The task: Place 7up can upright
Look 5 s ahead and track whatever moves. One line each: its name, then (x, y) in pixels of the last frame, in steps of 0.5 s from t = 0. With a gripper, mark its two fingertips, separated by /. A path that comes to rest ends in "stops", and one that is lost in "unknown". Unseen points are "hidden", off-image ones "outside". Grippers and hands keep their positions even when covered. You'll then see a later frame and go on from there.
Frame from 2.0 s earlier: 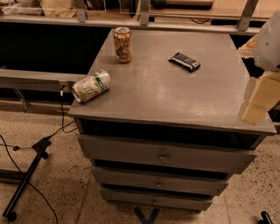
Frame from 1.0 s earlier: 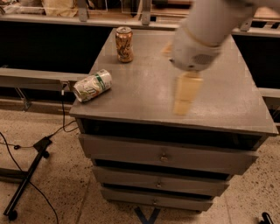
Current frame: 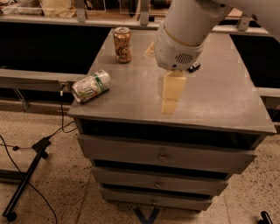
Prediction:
robot gripper with yellow fingers: (168, 112)/(147, 53) (148, 106)/(125, 53) (122, 97)/(101, 51) (115, 96)/(94, 53) (108, 95)/(86, 54) (96, 94)/(73, 57) (85, 96)/(62, 63) (84, 98)/(63, 65) (86, 99)/(66, 66) (90, 100)/(69, 66) (95, 102)/(73, 68)

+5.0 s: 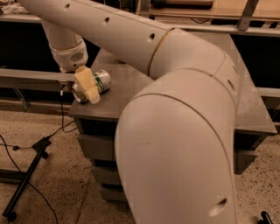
white and green 7up can: (91, 86) (91, 86) (91, 86) (91, 86) (91, 86) (92, 82) (98, 73) (102, 60) (99, 62) (101, 60) (98, 58)
robot gripper with yellow fingers: (95, 102)/(73, 68) (97, 105)/(74, 71) (98, 107)/(76, 73) (96, 108)/(75, 77) (91, 105)/(76, 80) (88, 100)/(78, 80) (92, 91)/(80, 71) (94, 78)/(83, 58) (91, 79)/(80, 57) (92, 73)/(80, 51) (88, 69)/(77, 46)

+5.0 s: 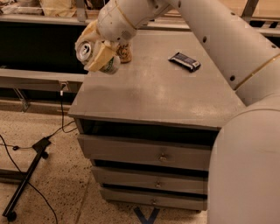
white and green 7up can: (98, 58) (100, 60) (101, 63) (102, 65) (96, 64) (90, 64) (93, 67) (93, 72) (92, 74) stops
robot gripper with yellow fingers: (88, 69)/(77, 46) (88, 70)/(79, 47) (86, 70)/(82, 47) (86, 70)/(85, 48) (83, 67)/(82, 46) (78, 65)/(78, 44) (80, 67)/(80, 47) (81, 71)/(80, 52) (82, 73)/(81, 54) (85, 75)/(83, 53) (92, 80)/(91, 46)

